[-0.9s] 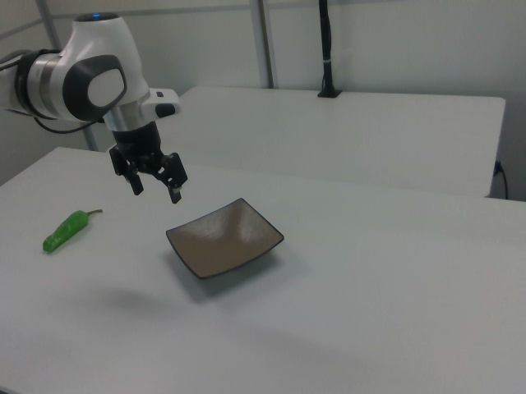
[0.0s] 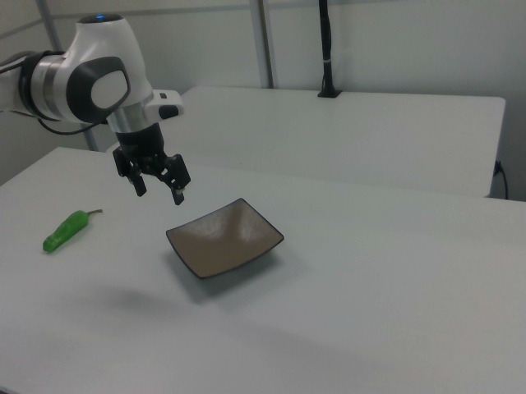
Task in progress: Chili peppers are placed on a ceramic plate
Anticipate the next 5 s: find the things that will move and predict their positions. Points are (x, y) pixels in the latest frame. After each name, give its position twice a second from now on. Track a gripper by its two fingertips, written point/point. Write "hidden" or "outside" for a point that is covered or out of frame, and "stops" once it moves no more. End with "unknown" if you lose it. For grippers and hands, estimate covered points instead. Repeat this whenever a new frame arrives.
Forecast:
green chili pepper: (67, 230) (67, 230) (67, 230) (67, 230) (67, 230) (67, 230) (81, 223) (98, 214) (133, 207) (185, 215) (224, 239)
gripper: (178, 203)/(144, 195) (161, 213)/(128, 205) (113, 203)/(83, 194) (82, 197)/(54, 185) (76, 225)/(49, 213) (80, 233)/(60, 225) (80, 228)/(69, 224) (90, 213)/(78, 211) (150, 203)/(137, 205) (200, 205)/(186, 208) (214, 203)/(183, 209)

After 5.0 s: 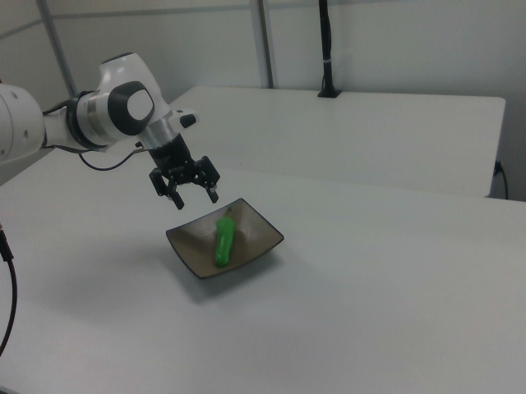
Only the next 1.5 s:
gripper: (214, 203)/(183, 209) (208, 205)/(176, 209) (192, 186)/(159, 179) (186, 191)/(151, 182)

